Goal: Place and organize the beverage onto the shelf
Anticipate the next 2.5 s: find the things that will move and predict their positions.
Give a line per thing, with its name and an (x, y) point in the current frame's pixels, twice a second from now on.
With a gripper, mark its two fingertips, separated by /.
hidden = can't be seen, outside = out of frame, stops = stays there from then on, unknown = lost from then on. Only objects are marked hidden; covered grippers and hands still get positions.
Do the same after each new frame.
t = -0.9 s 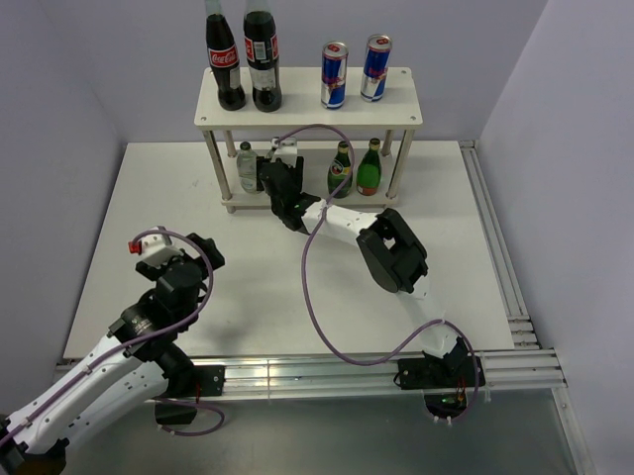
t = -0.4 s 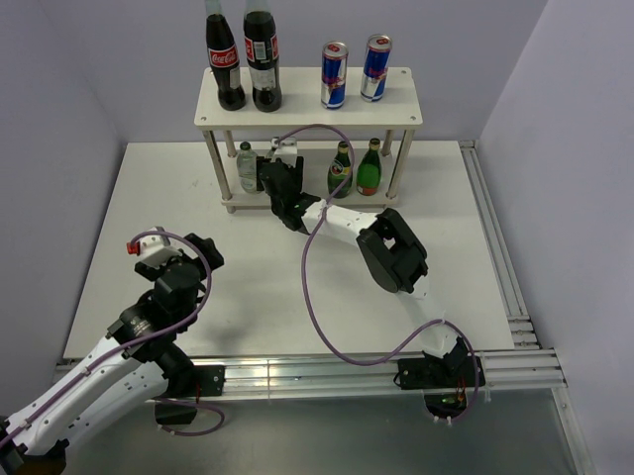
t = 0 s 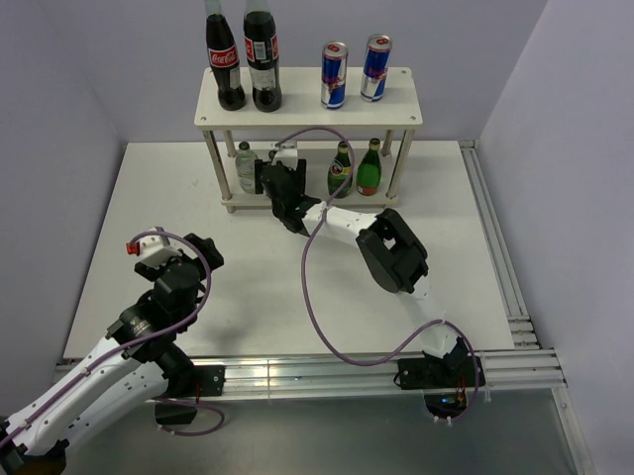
robot's left gripper: (178, 256)/(210, 239) (178, 256)/(209, 238) (178, 257)/(210, 240) (178, 257)/(210, 240) (193, 218)/(228, 210) (160, 219)/(197, 220)
robot's right gripper: (263, 176)/(291, 175) (264, 183)/(294, 182) (263, 188)/(294, 186) (267, 219)/(300, 214) (356, 222)/(395, 221) (396, 239)/(431, 235)

